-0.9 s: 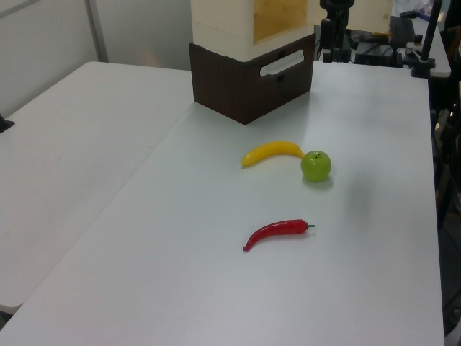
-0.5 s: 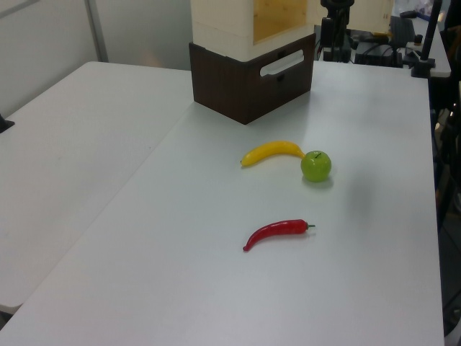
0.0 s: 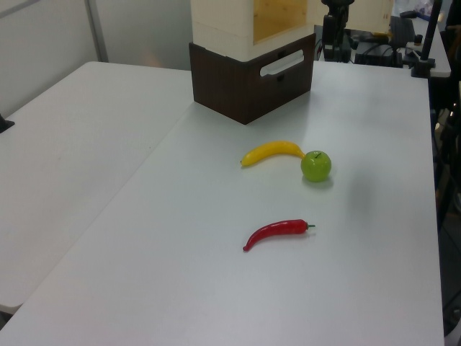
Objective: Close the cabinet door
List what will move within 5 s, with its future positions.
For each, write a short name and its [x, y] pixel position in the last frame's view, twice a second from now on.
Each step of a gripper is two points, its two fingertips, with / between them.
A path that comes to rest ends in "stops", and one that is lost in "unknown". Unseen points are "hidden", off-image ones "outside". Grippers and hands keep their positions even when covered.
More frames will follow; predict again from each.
cream cabinet door with orange handle: [351, 12] [351, 12] [351, 12] [351, 12] [351, 12] [351, 12] [351, 12] [348, 14] [330, 17] [300, 19] [284, 17]
gripper: [339, 45]/[330, 59] [339, 48]/[336, 54] [338, 32]/[338, 32] outside outside outside outside outside outside outside outside

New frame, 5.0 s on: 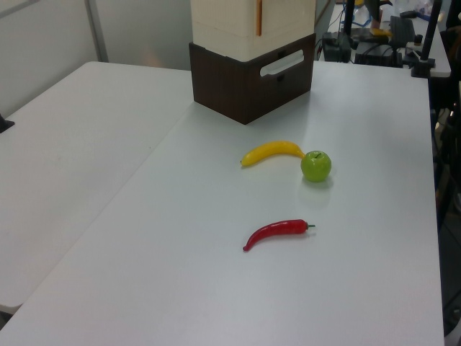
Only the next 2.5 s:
gripper: outside outside [301, 18]/[300, 18] [317, 40]/[317, 41] [330, 47]/[329, 47] [334, 41]/[329, 50]

